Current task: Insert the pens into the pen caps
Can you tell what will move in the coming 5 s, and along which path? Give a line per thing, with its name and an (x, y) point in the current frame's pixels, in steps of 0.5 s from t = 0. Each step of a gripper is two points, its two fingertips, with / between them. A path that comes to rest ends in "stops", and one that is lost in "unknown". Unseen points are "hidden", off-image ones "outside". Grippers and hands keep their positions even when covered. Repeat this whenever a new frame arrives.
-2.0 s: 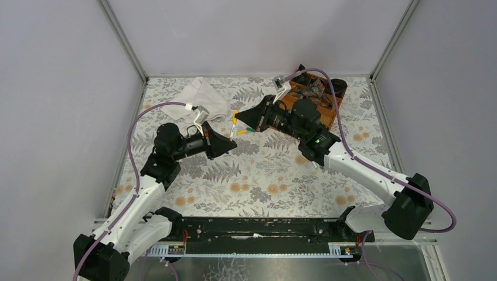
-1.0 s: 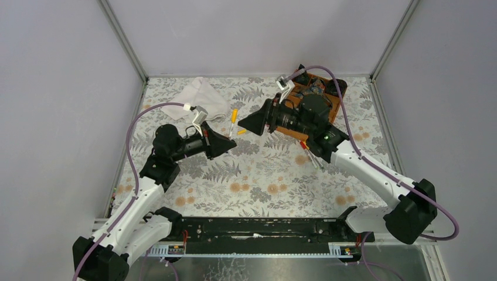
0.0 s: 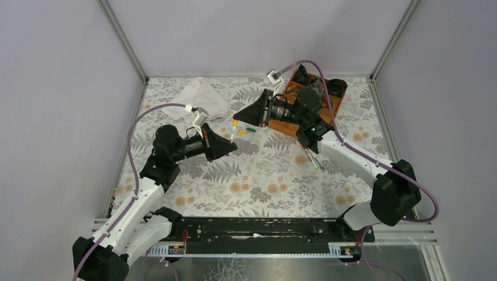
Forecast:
white pen with orange-yellow cap: (232, 137) (234, 146) (233, 142) (232, 133) (232, 131) (244, 136) (287, 156) (304, 158) stops
robot's left gripper: (237, 144)/(238, 145) (238, 154)/(239, 154) (238, 157)/(238, 158) (237, 146)/(238, 146) (237, 145)/(238, 146) (225, 132)/(238, 139) (193, 129)/(212, 126) (185, 132)/(203, 128) (174, 138)/(187, 134) (169, 151)/(176, 148) (170, 154)/(175, 152)
robot's right gripper: (234, 116)/(234, 116) (234, 128)/(235, 127) (235, 132)/(236, 131) (228, 142)/(234, 137) (228, 134)/(230, 133) (238, 134)/(238, 134) (292, 154)/(292, 154) (303, 156)/(306, 154) (294, 151)/(306, 147) (283, 160)/(295, 157) (278, 161)/(290, 157)

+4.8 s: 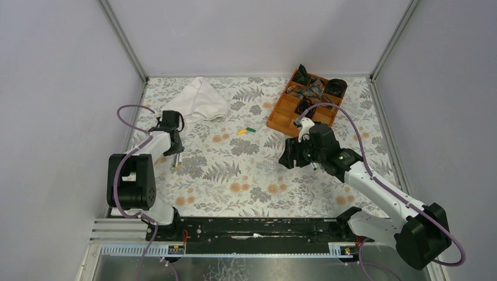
white pen with green tip: (177, 154) (177, 154) (177, 154) (177, 152) hidden hidden hidden (244, 156) (238, 147) (216, 134) (205, 130)
robot's left gripper: (170, 153)/(175, 152) (170, 154)/(174, 153) (171, 156)/(174, 155) (172, 154)/(173, 154) (188, 139)/(189, 139) (234, 145)/(235, 145) (244, 152)/(245, 153) (245, 154)/(246, 154) (246, 156)/(247, 156) (213, 136)/(214, 136) (208, 135)/(209, 135)
robot's right gripper: (280, 161)/(291, 157) (277, 163)/(289, 159) (276, 163)/(287, 159) (277, 164)/(288, 160) (275, 160)/(287, 157) (259, 142)/(268, 141) (245, 136)/(252, 135) (246, 138)/(246, 138) (244, 137)/(245, 137) (249, 134)/(258, 131) (253, 135)/(261, 130)

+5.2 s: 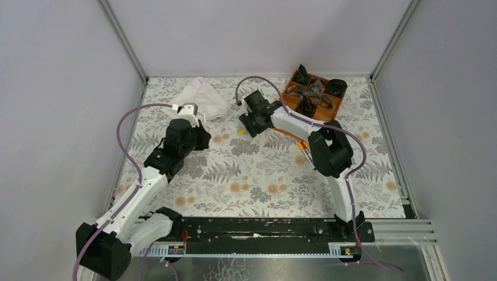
white pen with green tip: (206, 130) (207, 130) (207, 130) (209, 131) (218, 132) (227, 134) (232, 137) stops
robot's left gripper: (208, 135)/(210, 135) (209, 135)/(210, 135) (210, 135)/(211, 135) (211, 136)/(212, 136) (221, 137)/(222, 137) (234, 141)/(235, 142) (236, 143)/(237, 143) stops
robot's right gripper: (251, 135)/(259, 129) (249, 132)/(256, 127) (249, 131)/(254, 127) (252, 128)/(254, 127) (264, 133)/(264, 133) (253, 107)/(253, 107) (241, 107)/(241, 107) (237, 107)/(237, 107) stops

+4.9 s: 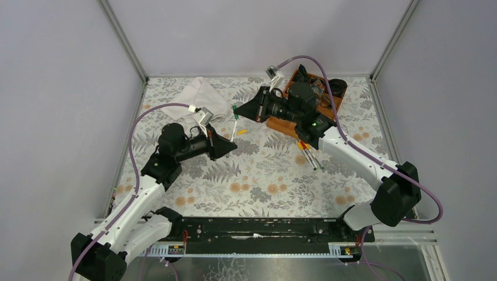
white pen with green tip: (233, 137) (233, 137) (234, 141) (232, 143) (231, 141) (231, 141) (231, 144) (232, 156) (230, 165) (237, 165) (270, 155)
green pen cap: (235, 113) (235, 114) (238, 120) (236, 127) (235, 125) (234, 125) (234, 129) (235, 142) (234, 150) (235, 153) hidden
robot's left gripper: (237, 144)/(238, 145) (237, 145)/(238, 145) (237, 147)/(238, 148) (236, 149)/(237, 150) (236, 147)/(237, 147) (236, 146)/(237, 147) (236, 146)/(237, 147) (236, 159)/(236, 160) (234, 166)/(235, 166) (233, 162)/(237, 166) (200, 128)/(221, 129)
robot's right gripper: (235, 110)/(235, 110) (235, 112)/(235, 112) (237, 118)/(237, 118) (237, 127)/(237, 127) (240, 149)/(250, 143) (234, 121)/(242, 116) (231, 123)/(231, 123) (233, 139)/(233, 139) (231, 147)/(231, 147) (232, 154)/(233, 154) (275, 136)/(275, 136)

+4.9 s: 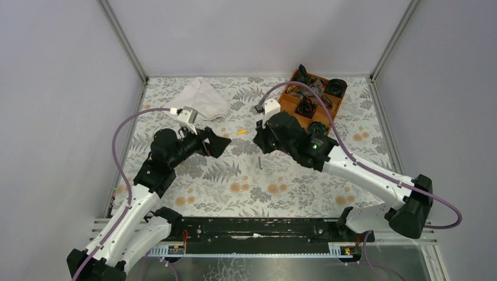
white pen with green tip: (259, 154) (300, 155) stops
robot's left gripper: (212, 132)/(230, 138) (188, 130)/(211, 127) (187, 130)/(209, 127) (187, 131)/(210, 128) (185, 136)/(204, 132) (167, 147)/(179, 142) (171, 153)/(177, 151) (173, 155)/(178, 153) (174, 155)/(178, 153) (175, 154)/(175, 154) (192, 137)/(193, 137)
robot's right gripper: (257, 138)/(257, 138) (302, 144)/(303, 144) (295, 142)/(295, 142) (293, 145)/(296, 143) (286, 144)/(295, 139) (276, 149)/(287, 144) (273, 154)/(283, 149) stops

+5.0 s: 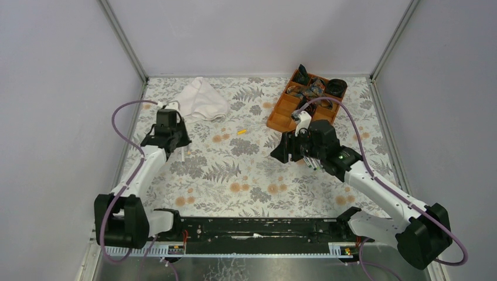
white pen with yellow tip: (182, 147) (233, 142) (242, 151) (243, 154) (242, 151) (234, 147) (198, 147) (182, 147) stops
robot's left gripper: (188, 138)/(188, 138) (234, 142)/(235, 142) (244, 149)/(244, 149) (245, 151)/(246, 151) (246, 154)/(248, 156) (242, 150)/(243, 150) (192, 139)/(193, 139) (177, 142)/(178, 141) (178, 143)/(179, 142) stops
robot's right gripper: (271, 153)/(281, 149) (256, 147)/(266, 145) (245, 136)/(253, 135) (246, 138)/(246, 138) (244, 136)/(245, 136) (246, 141)/(253, 139) (257, 137)/(270, 135) (247, 129)/(260, 128) (237, 125)/(250, 122) stops

